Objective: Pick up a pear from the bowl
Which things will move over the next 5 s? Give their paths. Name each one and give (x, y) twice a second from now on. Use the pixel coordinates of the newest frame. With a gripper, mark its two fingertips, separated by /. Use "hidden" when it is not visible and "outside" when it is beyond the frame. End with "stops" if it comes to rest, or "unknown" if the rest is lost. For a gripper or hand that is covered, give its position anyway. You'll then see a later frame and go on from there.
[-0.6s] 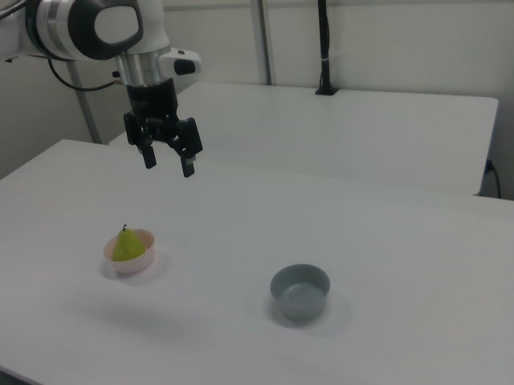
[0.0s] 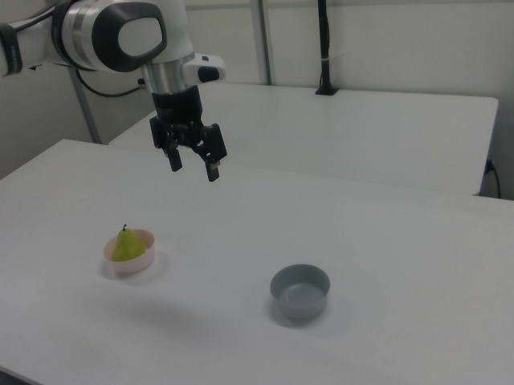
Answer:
green pear: (128, 248) (128, 248) (128, 248) (128, 248) (128, 248) (128, 248) (128, 248) (128, 244) (124, 214) (136, 191) (159, 208)
gripper: (214, 179)/(180, 171) (216, 179)/(181, 171) (172, 168)/(136, 164) (137, 165)/(100, 166) (151, 207)/(116, 209) (144, 237)/(110, 241) (149, 250)/(115, 255) (146, 251)/(119, 256) (139, 212)/(111, 216) (152, 194)/(122, 196) (208, 203)/(177, 200)

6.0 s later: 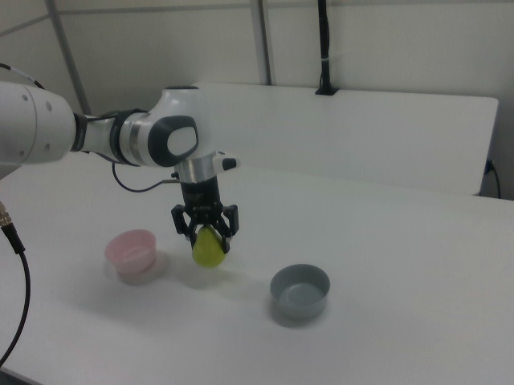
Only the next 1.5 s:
green pear: (208, 248) (211, 257) (213, 262) (213, 262)
gripper: (226, 251)/(198, 251) (229, 266)/(202, 265) (234, 263)/(199, 262) (231, 211)/(194, 211)

